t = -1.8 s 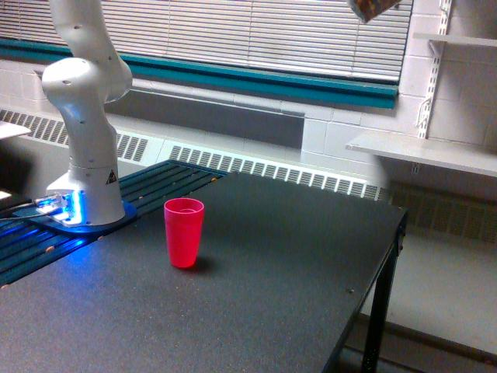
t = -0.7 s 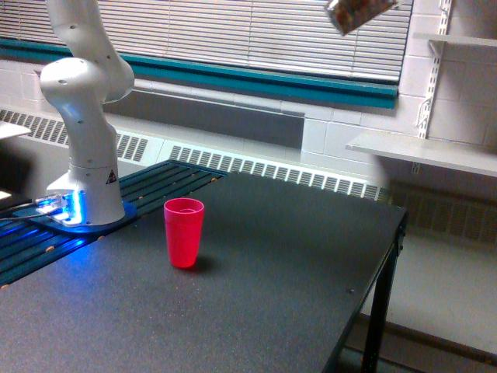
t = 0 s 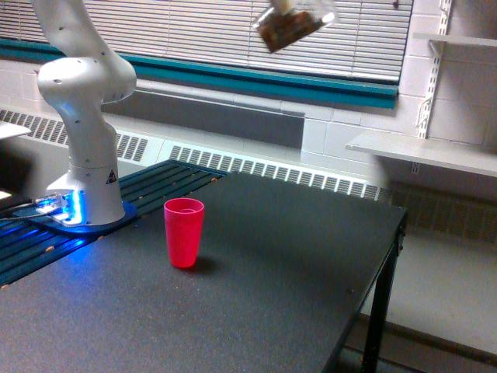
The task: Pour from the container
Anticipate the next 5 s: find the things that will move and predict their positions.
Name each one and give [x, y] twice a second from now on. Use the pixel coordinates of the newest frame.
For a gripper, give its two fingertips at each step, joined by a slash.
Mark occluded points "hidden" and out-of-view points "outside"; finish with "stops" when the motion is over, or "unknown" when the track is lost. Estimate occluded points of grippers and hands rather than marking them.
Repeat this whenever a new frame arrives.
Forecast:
clear plastic cup: [294, 22] [253, 37] [228, 52] [203, 65] [188, 73] [176, 81] [171, 85] [169, 88] [170, 94] [168, 97] [165, 98]
brown almonds: [287, 30] [246, 49] [219, 64] [194, 78] [178, 86] [165, 94] [160, 97] [159, 100] [159, 105] [157, 107] [156, 107]
gripper: [295, 26]/[296, 28] [253, 46]/[254, 47] [229, 63]/[230, 65] [205, 75]/[206, 77] [186, 85]/[187, 86] [177, 91]/[178, 93] [171, 94]/[172, 96] [169, 97]/[171, 99] [171, 103]/[172, 104] [169, 105]/[170, 107] [166, 105]/[167, 107]

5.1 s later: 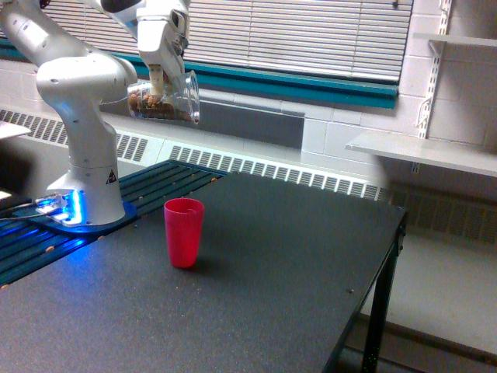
clear plastic cup: [165, 98] [163, 99] [159, 99] [156, 100] [155, 101] [151, 100] [145, 98] [143, 98] [144, 100] stops
brown almonds: [155, 107] [153, 107] [149, 107] [148, 108] [147, 108] [144, 107] [138, 105] [136, 105] [140, 108] [141, 111] [140, 113]
gripper: [166, 105]/[167, 107] [164, 106]/[165, 107] [159, 107]/[161, 108] [157, 108]/[158, 109] [156, 108]/[157, 109] [153, 105]/[154, 107] [145, 102]/[146, 104] [143, 102]/[144, 104] [145, 104]/[146, 105] [147, 106]/[147, 107] [147, 107]/[148, 109]

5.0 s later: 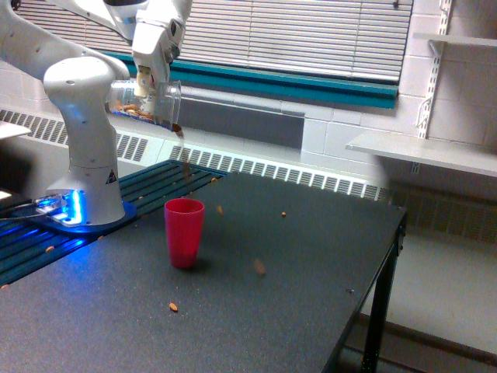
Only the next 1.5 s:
gripper: [147, 107]/[148, 109] [147, 108]/[147, 110] [143, 108]/[144, 109] [137, 106]/[137, 108]

